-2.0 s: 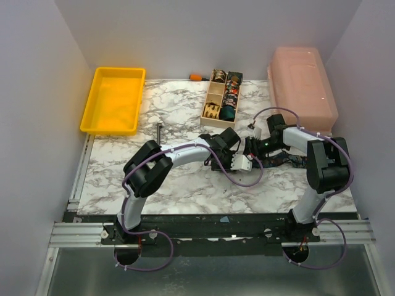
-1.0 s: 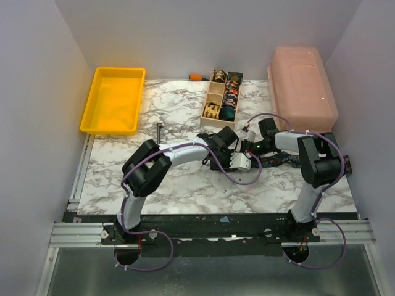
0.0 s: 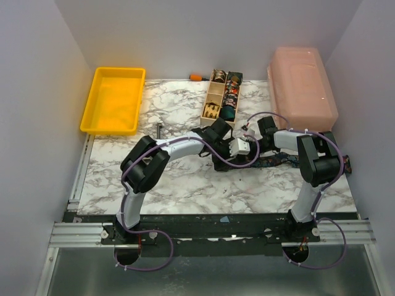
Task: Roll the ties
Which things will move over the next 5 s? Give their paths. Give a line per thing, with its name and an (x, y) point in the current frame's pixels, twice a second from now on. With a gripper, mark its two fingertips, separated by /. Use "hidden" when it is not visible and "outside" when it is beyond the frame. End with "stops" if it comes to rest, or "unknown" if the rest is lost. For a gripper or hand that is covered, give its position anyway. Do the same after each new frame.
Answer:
robot's left gripper: (227, 158)/(228, 171) (225, 161)/(226, 172) (212, 158)/(220, 163) (217, 167)/(220, 167) (225, 162)/(226, 163) (223, 163)/(226, 162) (220, 163)/(226, 163) (209, 159)/(216, 168) (216, 158)/(219, 169) (226, 162)/(227, 167) (228, 161)/(229, 165)

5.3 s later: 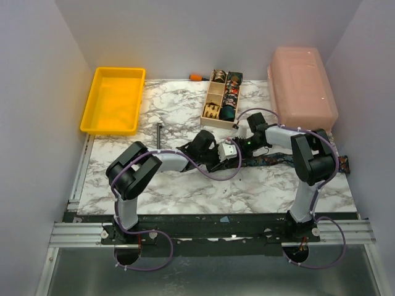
robot's left gripper: (223, 163)/(224, 167) (222, 163)/(223, 166) (221, 163)/(222, 167) (216, 158)/(220, 170) (223, 157)/(226, 172) (223, 164)/(224, 169) (213, 160)/(217, 172) (224, 160)/(226, 169) (224, 163)/(225, 168) (218, 164)/(219, 168) (218, 165)/(219, 169)
robot's right gripper: (229, 165)/(229, 165) (232, 159)/(237, 159) (224, 159)/(228, 160) (230, 162)/(230, 162) (230, 162)/(230, 162) (228, 164)/(228, 164) (230, 165)/(230, 165) (230, 165)/(230, 165) (228, 165)/(228, 165) (231, 160)/(235, 161) (223, 159)/(227, 161)

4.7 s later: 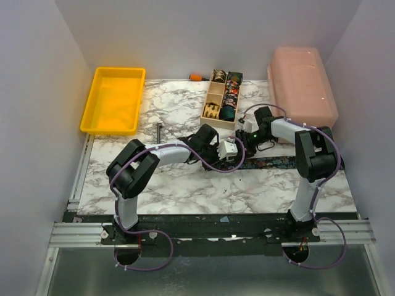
robot's left gripper: (218, 165)/(219, 169) (218, 165)/(219, 169) (215, 161)/(218, 173) (221, 160)/(224, 172) (226, 163)/(226, 168) (220, 164)/(221, 168) (220, 164)/(221, 169) (218, 161)/(220, 173) (227, 157)/(230, 169) (225, 165)/(226, 169) (222, 164)/(223, 168)
robot's right gripper: (229, 158)/(234, 160) (221, 162)/(224, 164) (227, 166)/(227, 166) (230, 166)/(230, 166) (229, 164)/(231, 165) (224, 157)/(230, 160) (223, 163)/(223, 163) (233, 164)/(233, 164) (233, 164)/(233, 164) (230, 165)/(231, 165) (235, 165)/(235, 165)

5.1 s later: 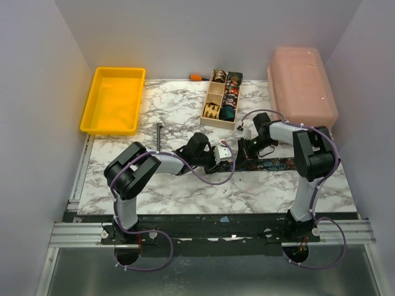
robot's left gripper: (222, 164)/(223, 168) (223, 163)/(223, 168) (220, 168)/(221, 172) (221, 168)/(221, 173) (221, 165)/(221, 175) (213, 161)/(217, 174) (223, 163)/(225, 174) (225, 163)/(226, 169) (224, 161)/(224, 167) (224, 161)/(224, 167) (218, 159)/(220, 172)
robot's right gripper: (235, 167)/(235, 167) (233, 169)/(233, 170) (231, 167)/(233, 168) (222, 165)/(227, 167) (226, 168)/(226, 168) (227, 169)/(227, 169) (227, 169)/(227, 169) (227, 165)/(229, 165) (226, 158)/(231, 160) (227, 162)/(227, 162) (231, 164)/(231, 164)

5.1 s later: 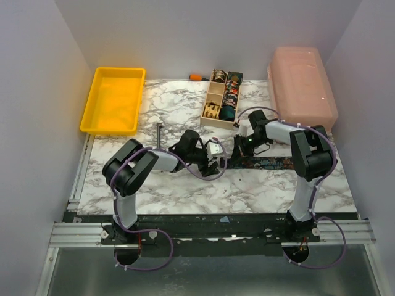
robot's left gripper: (218, 159)/(220, 172) (229, 160)/(230, 168) (223, 161)/(224, 167) (220, 160)/(221, 166) (219, 160)/(220, 166) (213, 153)/(218, 171) (221, 150)/(225, 169) (228, 158)/(231, 173) (228, 164)/(229, 171) (222, 160)/(224, 166) (221, 160)/(222, 166)
robot's right gripper: (231, 164)/(231, 164) (231, 164)/(231, 164) (230, 162)/(232, 162) (223, 156)/(229, 158) (224, 162)/(224, 162) (226, 164)/(226, 164) (226, 165)/(226, 165) (227, 168)/(227, 168) (228, 170)/(228, 170) (227, 162)/(230, 162) (218, 158)/(223, 160)

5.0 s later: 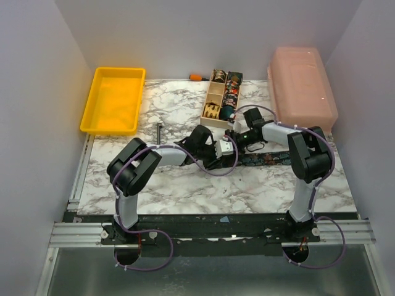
robot's right gripper: (218, 158)/(223, 160) (219, 161)/(219, 161) (221, 162)/(221, 162) (222, 162)/(222, 162) (223, 162)/(223, 162) (223, 163)/(223, 163) (226, 162)/(227, 162) (232, 156)/(238, 156) (221, 158)/(227, 160) (223, 163)/(223, 163) (230, 166)/(230, 166)

